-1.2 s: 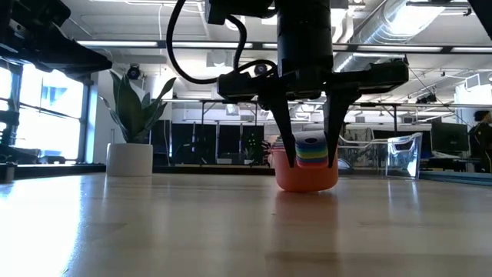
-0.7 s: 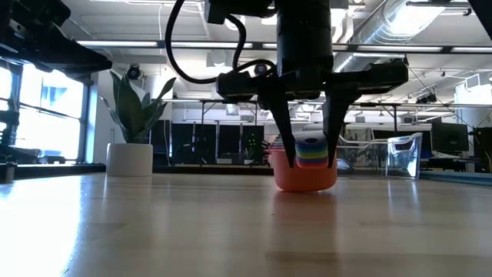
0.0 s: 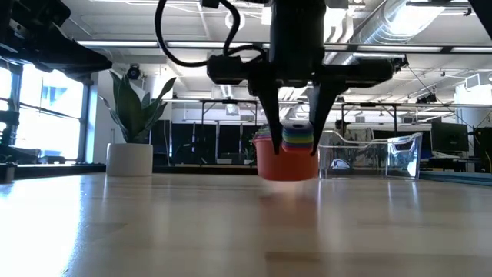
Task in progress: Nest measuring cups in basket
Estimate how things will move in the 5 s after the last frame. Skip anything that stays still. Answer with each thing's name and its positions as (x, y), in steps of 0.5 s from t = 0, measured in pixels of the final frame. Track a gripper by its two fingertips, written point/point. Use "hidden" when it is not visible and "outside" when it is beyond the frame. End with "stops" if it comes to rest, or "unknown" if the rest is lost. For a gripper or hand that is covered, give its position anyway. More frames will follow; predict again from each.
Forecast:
stack of colorful measuring cups: (287, 151) (283, 125) (280, 99) (282, 81) (291, 74) (311, 69) (326, 97) (340, 124) (344, 139) (346, 150) (347, 162)
robot's right gripper: (284, 154)/(307, 154) (281, 139)/(304, 140) (280, 100)/(298, 102) (287, 79)/(301, 81) (300, 73)/(310, 76) (325, 70)/(331, 72) (343, 92)/(348, 93) (359, 121)/(362, 123) (361, 146)/(362, 147) (366, 160)/(366, 160) (369, 161)/(369, 160)

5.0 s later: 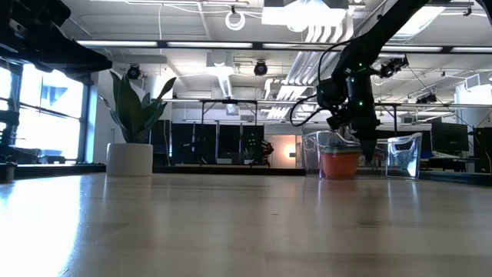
robot's right gripper: (369, 161)/(369, 160) (369, 153)/(370, 152) (347, 119)/(354, 123) (325, 48)/(329, 64) (360, 49)/(354, 70) (392, 58)/(379, 79) (394, 78)/(382, 98) stops

